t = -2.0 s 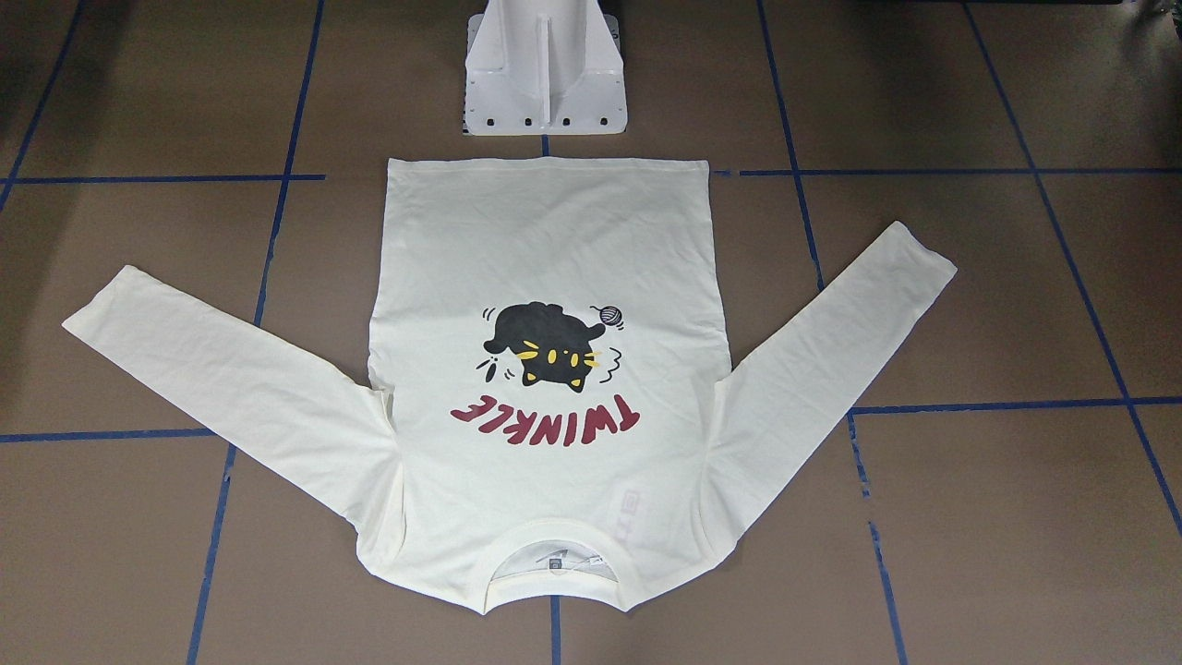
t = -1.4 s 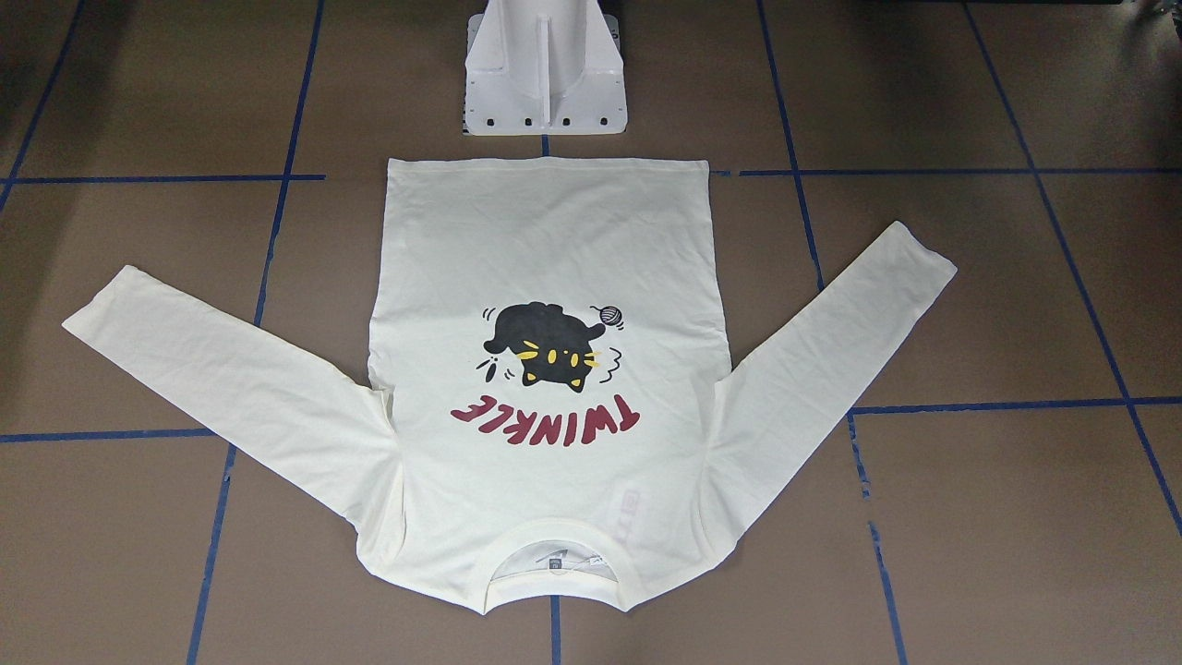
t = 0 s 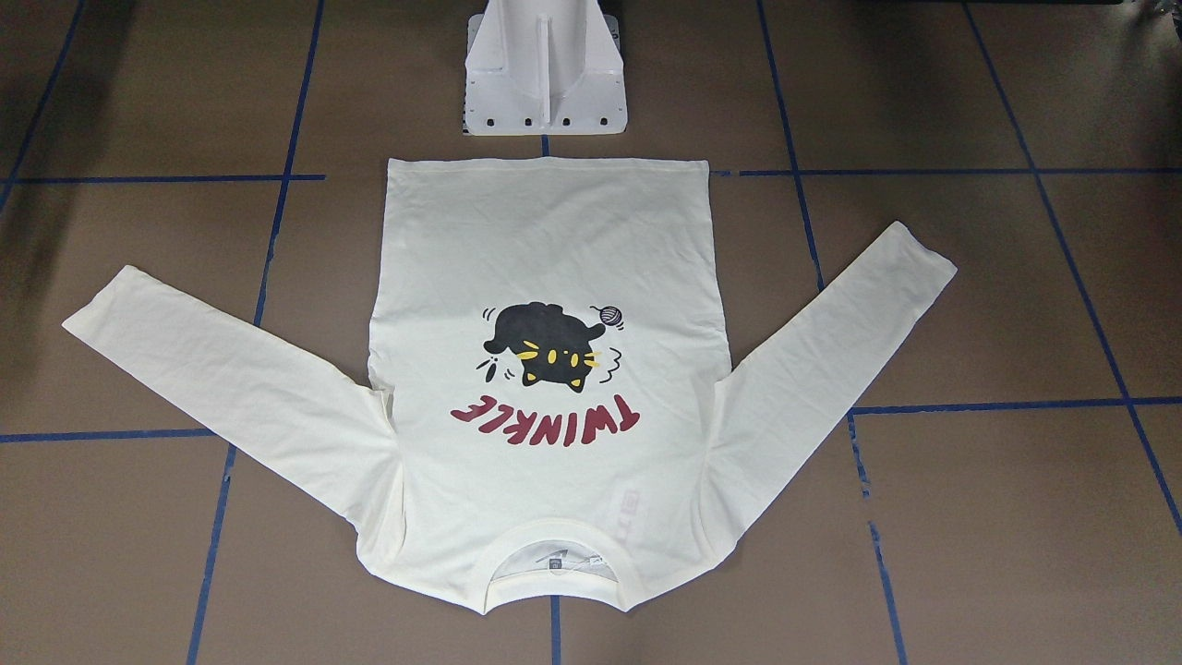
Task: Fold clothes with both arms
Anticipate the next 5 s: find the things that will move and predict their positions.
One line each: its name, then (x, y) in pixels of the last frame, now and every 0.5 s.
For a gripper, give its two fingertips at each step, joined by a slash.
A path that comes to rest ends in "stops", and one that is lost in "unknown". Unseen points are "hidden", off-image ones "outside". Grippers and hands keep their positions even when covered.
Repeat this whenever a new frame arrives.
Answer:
white long-sleeve cat shirt: (543, 377) (543, 377) (543, 377) (543, 377) (543, 377) (543, 377) (543, 377) (545, 377) (549, 377) (562, 380) (576, 382)
robot's right gripper: outside (2, 315)/outside (75, 314)/(35, 318) (85, 316)/(51, 320) (87, 318)/(54, 322) (85, 321)/(53, 324) (83, 321)/(59, 324) (78, 327)/(78, 327) (95, 314)/(95, 314) (177, 295)/(177, 295) (333, 288)/(333, 288)

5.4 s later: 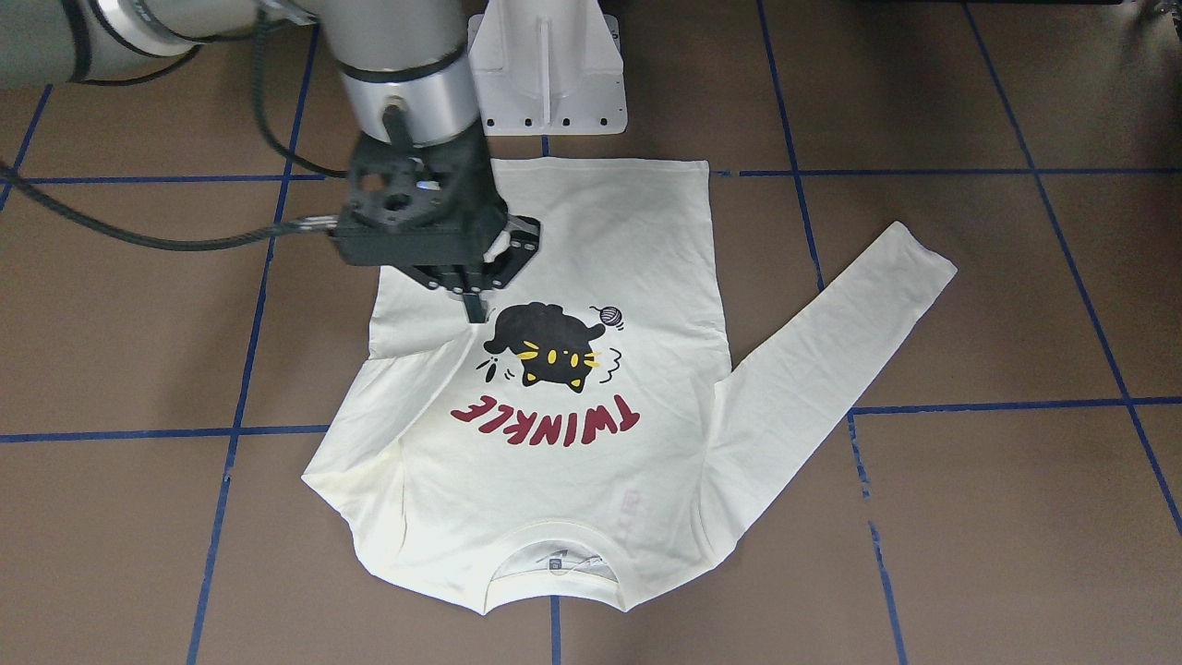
robot's left gripper: outside outside outside outside outside outside (1081, 286)/(1010, 240) (1006, 266)/(945, 228) (941, 257)/(888, 223) (927, 256)/(878, 224) (932, 252)/(886, 222)
robot's right gripper: (486, 317)/(485, 317) (669, 358)/(669, 358) (713, 367)/(708, 366) (755, 362)/(694, 351) (704, 394)/(613, 371) (463, 449)/(363, 440) (192, 435)/(84, 450) (4, 387)/outside outside stops

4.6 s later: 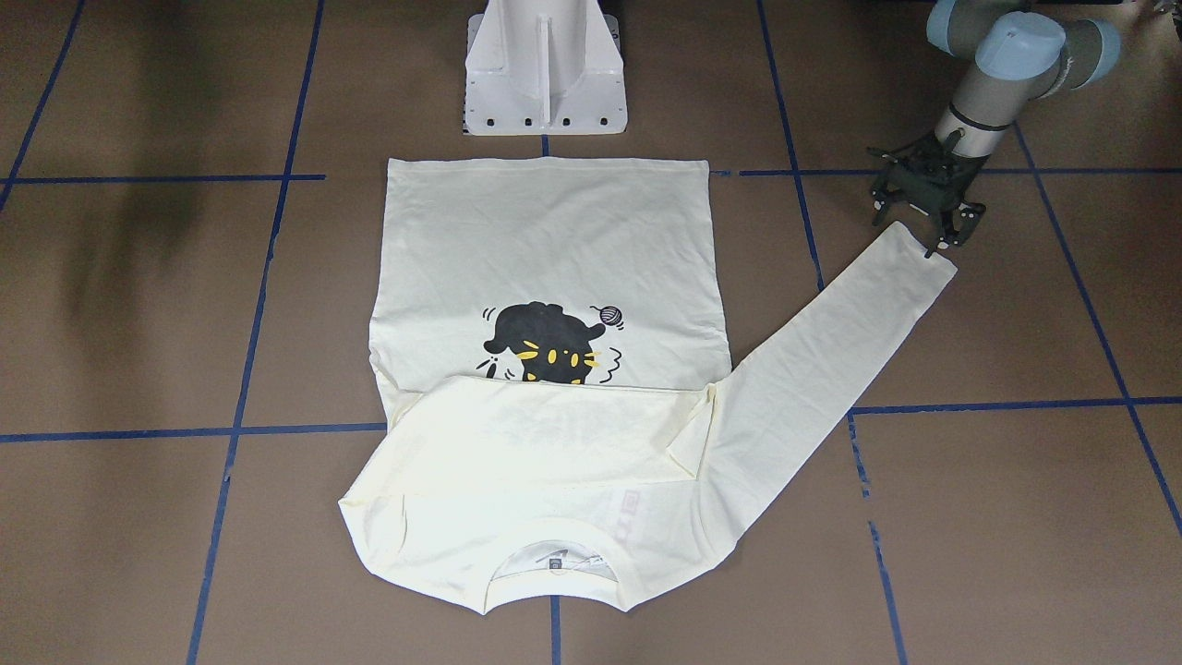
white long-sleeve cat shirt: (587, 386) (587, 386) (587, 386) (587, 387) (587, 388) (580, 390) (572, 393) (561, 393) (553, 393) stops
robot's left gripper: (927, 256)/(879, 225) (934, 250)/(888, 221) (926, 247)/(885, 220) (910, 242)/(893, 231) (902, 245)/(901, 245) (932, 313)/(930, 312) (876, 374)/(873, 373) (720, 421)/(717, 420) (510, 412)/(508, 411) (464, 395)/(462, 394) (452, 388)/(451, 386)

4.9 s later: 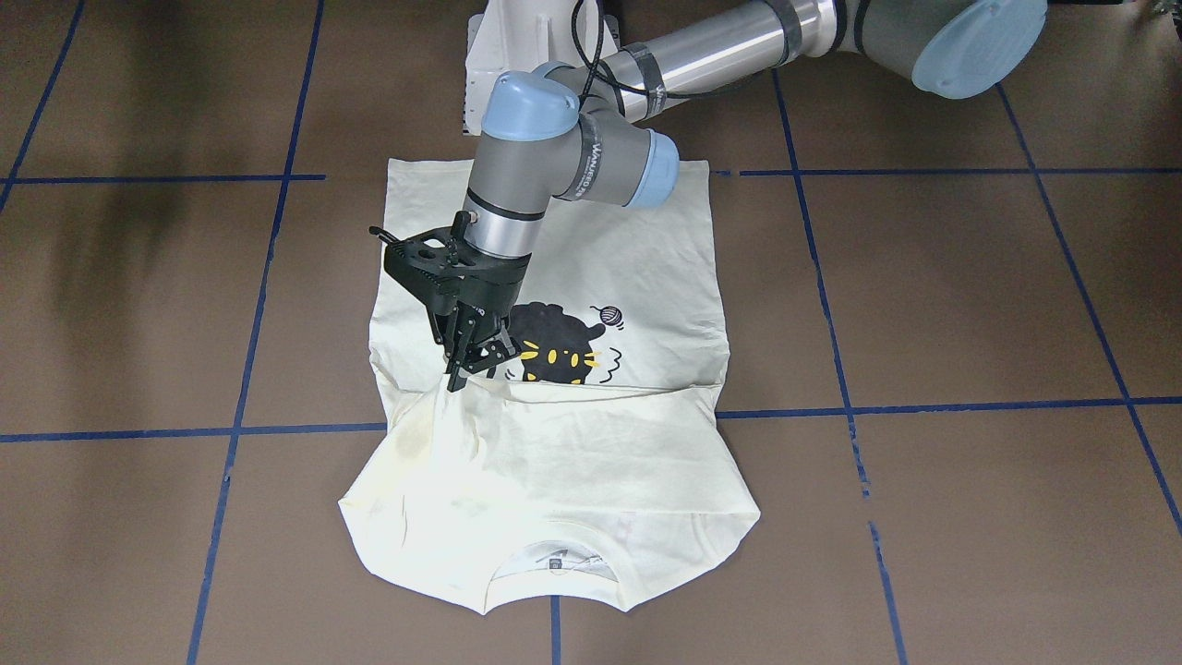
robot's left gripper: (453, 388)/(451, 387) (426, 369)/(424, 367) (411, 363)/(378, 340) (433, 369)/(366, 330) (550, 422)/(481, 382) (745, 492)/(671, 446) (789, 496)/(712, 446) (798, 477)/(719, 428) (802, 472)/(723, 424) stops
robot's right gripper: outside outside outside outside (90, 368)/outside (280, 373)/(196, 384) (386, 349)/(324, 361) (425, 356)/(384, 365) (431, 358)/(399, 365) (402, 369)/(401, 369) (369, 375)/(368, 375)

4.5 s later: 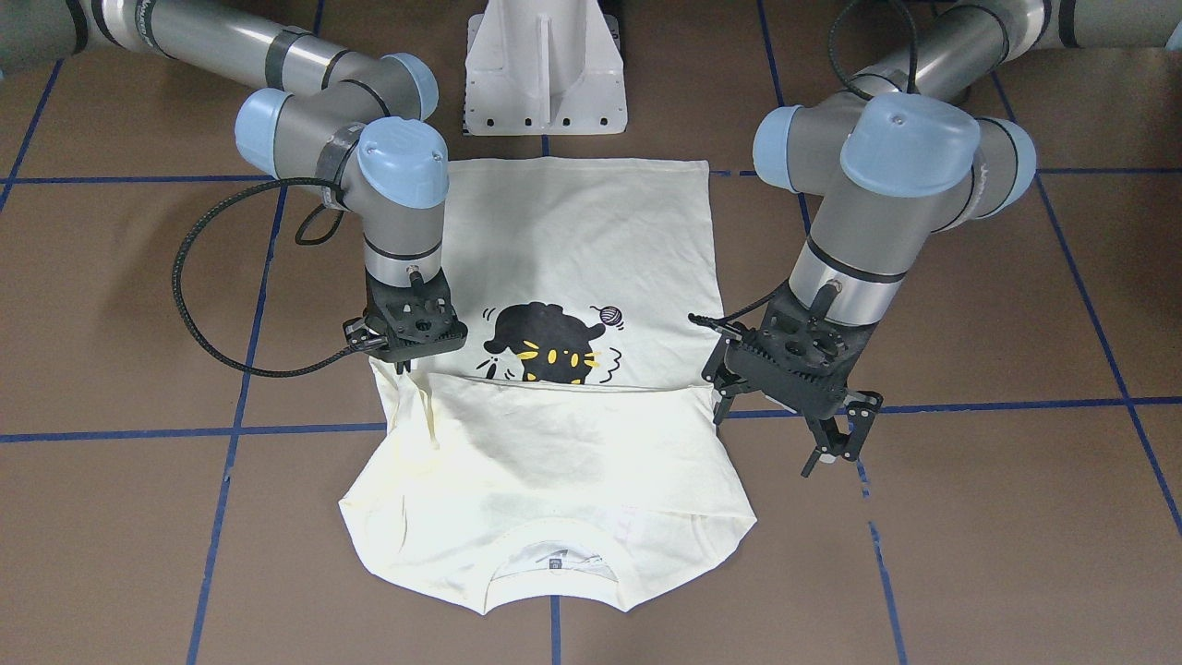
robot's left gripper: (802, 471)/(722, 423) (805, 467)/(725, 420) (808, 465)/(729, 419) (811, 446)/(732, 404) (785, 349)/(713, 318) (755, 276)/(699, 255) (723, 216)/(682, 204) (714, 188)/(684, 180) (714, 178)/(685, 171) (708, 173)/(684, 168) (694, 168)/(693, 168)
robot's right gripper: (403, 369)/(401, 369) (370, 375)/(369, 375) (373, 366)/(346, 367) (395, 356)/(321, 356) (407, 300)/(340, 295) (413, 225)/(359, 216) (404, 180)/(353, 173) stops

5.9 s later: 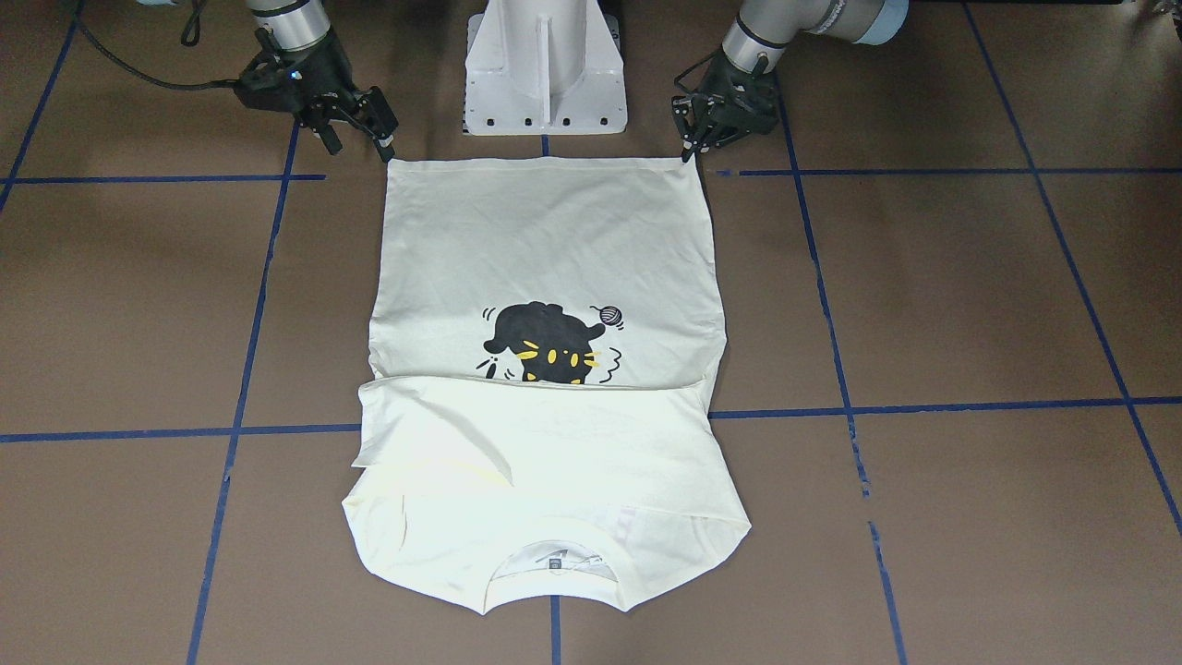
white long-sleeve cat shirt: (545, 392) (545, 390) (545, 390) (545, 390) (545, 390) (540, 318) (536, 257) (535, 273) (532, 318) (535, 348) (537, 375)
robot's left gripper: (686, 161)/(685, 161) (687, 166)/(686, 166) (687, 167)/(686, 167) (688, 168)/(687, 168) (688, 168)/(687, 167) (691, 103)/(690, 103) (704, 28)/(702, 28) (709, 92)/(708, 92) (725, 196)/(724, 196) (717, 309)/(716, 309) (712, 397)/(711, 397)
robot's right gripper: (389, 161)/(341, 154) (398, 157)/(362, 152) (406, 167)/(375, 162) (402, 169)/(392, 167) (395, 168)/(394, 168) (380, 98)/(378, 98) (351, 33)/(350, 33) (349, 64)/(348, 63) (312, 174)/(311, 173) (327, 278)/(326, 277) (346, 368)/(344, 367)

